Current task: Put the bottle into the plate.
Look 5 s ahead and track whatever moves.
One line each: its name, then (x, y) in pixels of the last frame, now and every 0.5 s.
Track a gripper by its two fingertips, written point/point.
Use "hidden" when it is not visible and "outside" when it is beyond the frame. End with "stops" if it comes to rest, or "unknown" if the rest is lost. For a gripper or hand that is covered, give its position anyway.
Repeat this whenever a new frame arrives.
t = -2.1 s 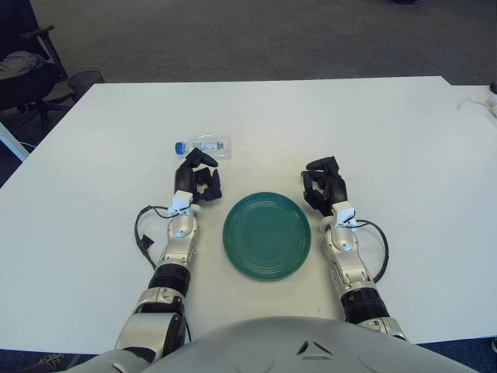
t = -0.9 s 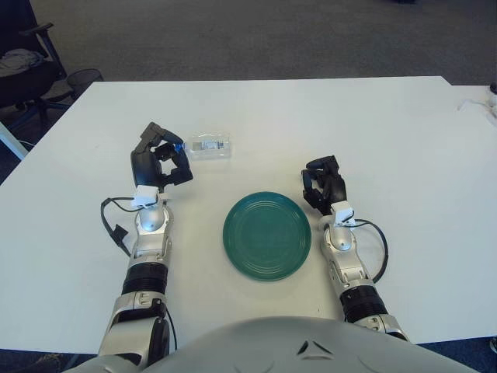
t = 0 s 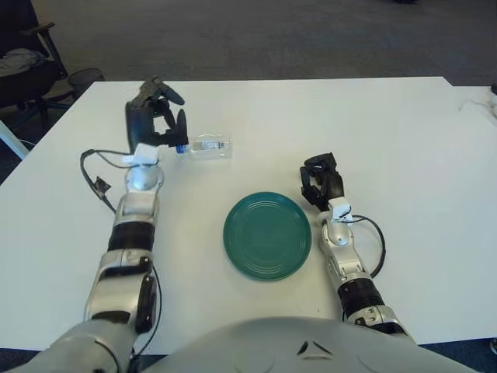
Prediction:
left gripper: (182, 110)/(183, 103) (199, 106)/(202, 101) (201, 123)/(208, 102) (204, 140)/(214, 103) (205, 152)/(218, 105) (202, 156)/(218, 111) (197, 161)/(219, 120) (203, 165)/(222, 124) (212, 167)/(226, 127) (218, 168)/(229, 127) (215, 170)/(227, 131)

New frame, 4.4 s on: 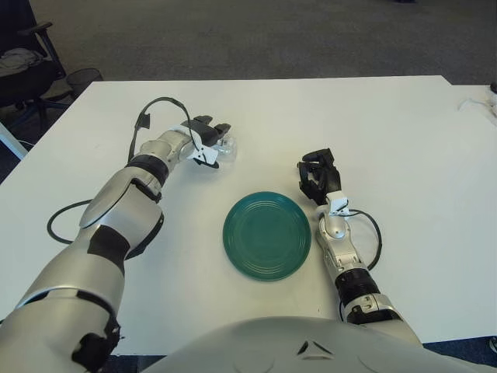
clear plastic bottle with blue cap: (211, 148) (211, 149) (210, 150) (209, 152) (212, 157) (218, 156) (229, 142) (248, 106) (261, 129) (262, 152) (262, 174)
left gripper: (218, 167)/(230, 127) (216, 169)/(228, 131) (214, 172)/(225, 134) (211, 168)/(222, 140) (212, 171)/(225, 148) (217, 170)/(232, 148) (225, 159)/(245, 133) (240, 126)/(273, 99) (255, 140)/(287, 131) (253, 161)/(287, 156) (250, 182)/(286, 180)

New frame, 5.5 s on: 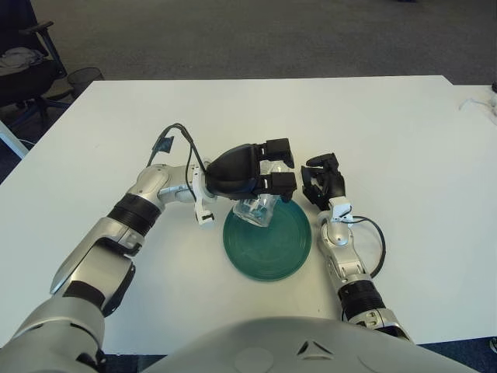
clear plastic bottle with blue cap: (262, 194) (262, 192) (260, 203) (257, 218) (253, 229) (255, 237) (261, 243) (262, 241) (262, 239) (260, 227) (253, 213)
left gripper: (249, 200)/(286, 200) (249, 200)/(286, 199) (248, 211)/(284, 210) (241, 224)/(280, 227) (233, 233)/(276, 239) (231, 238)/(280, 245) (238, 243)/(293, 239) (241, 244)/(304, 220) (241, 244)/(310, 208) (239, 232)/(308, 195) (234, 222)/(302, 182)
right gripper: (303, 167)/(307, 162) (301, 167)/(305, 162) (301, 167)/(304, 162) (301, 167)/(304, 162) (301, 166)/(304, 162) (301, 166)/(304, 161) (301, 165)/(304, 161) (301, 163)/(305, 160) (301, 162)/(304, 159) (300, 159)/(305, 156) (299, 156)/(304, 152)

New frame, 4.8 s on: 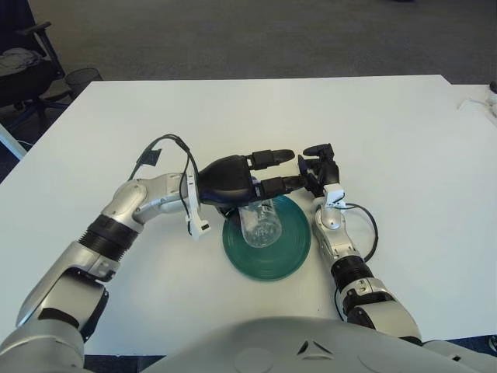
clear plastic bottle with blue cap: (258, 214) (246, 210) (245, 211) (245, 212) (248, 214) (249, 215) (255, 214) stops
left gripper: (237, 221)/(306, 180) (231, 224)/(296, 186) (228, 223)/(296, 192) (227, 223)/(298, 199) (229, 224)/(301, 203) (231, 224)/(303, 201) (235, 224)/(306, 194) (236, 225)/(303, 192) (236, 224)/(299, 194) (236, 222)/(305, 199) (236, 219)/(309, 202)
right gripper: (299, 155)/(304, 152) (298, 157)/(304, 152) (299, 157)/(305, 148) (298, 159)/(305, 145) (293, 162)/(301, 147) (294, 165)/(299, 150) (295, 165)/(299, 155) (296, 161)/(300, 155) (295, 160)/(301, 152) stops

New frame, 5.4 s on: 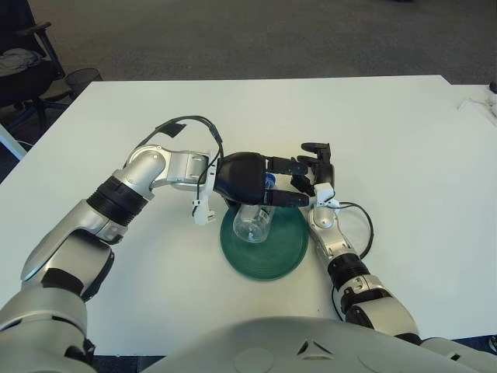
clear plastic bottle with blue cap: (255, 211) (255, 213) (251, 211) (247, 209) (241, 221) (237, 223) (238, 218) (251, 220) (259, 222) (248, 219) (246, 217)
left gripper: (237, 216)/(309, 200) (235, 215)/(307, 205) (232, 220)/(301, 205) (230, 224)/(296, 206) (225, 235)/(287, 223) (222, 234)/(282, 226) (224, 230)/(284, 220) (231, 228)/(291, 222) (237, 223)/(294, 228) (232, 217)/(288, 228) (232, 216)/(289, 226)
right gripper: (293, 159)/(301, 145) (290, 161)/(299, 147) (291, 164)/(299, 149) (292, 167)/(300, 152) (292, 167)/(300, 153) (294, 164)/(301, 152) (294, 163)/(302, 151) (293, 160)/(300, 151) (292, 158)/(299, 153) stops

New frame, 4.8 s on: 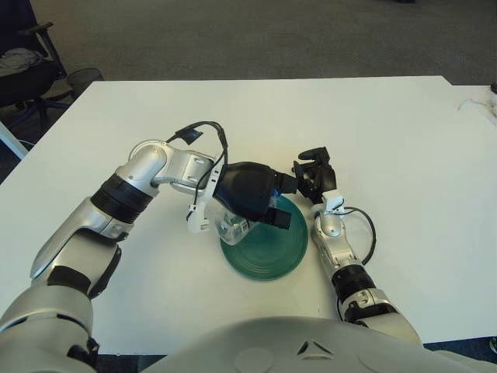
clear plastic bottle with blue cap: (246, 217) (247, 218) (256, 241) (254, 240) (253, 239) (254, 238) (255, 235) (251, 230) (252, 233) (256, 242) (249, 243)
round green plate: (264, 235) (263, 236) (265, 232) (248, 233) (235, 234) stops
left gripper: (231, 215)/(287, 227) (232, 217)/(290, 225) (234, 231)/(299, 228) (232, 231)/(304, 226) (231, 231)/(307, 225) (231, 230)/(307, 222) (231, 228)/(308, 219) (228, 223)/(301, 212) (225, 222)/(291, 207) (227, 223)/(286, 204) (229, 223)/(286, 203)
right gripper: (295, 162)/(298, 156) (292, 162)/(297, 157) (287, 202)/(290, 169) (283, 205)/(280, 170) (282, 205)/(274, 165) (289, 195)/(283, 146) (290, 186)/(289, 138) (288, 184)/(291, 136) (304, 171)/(308, 137) (331, 152)/(336, 142) (331, 154)/(338, 144)

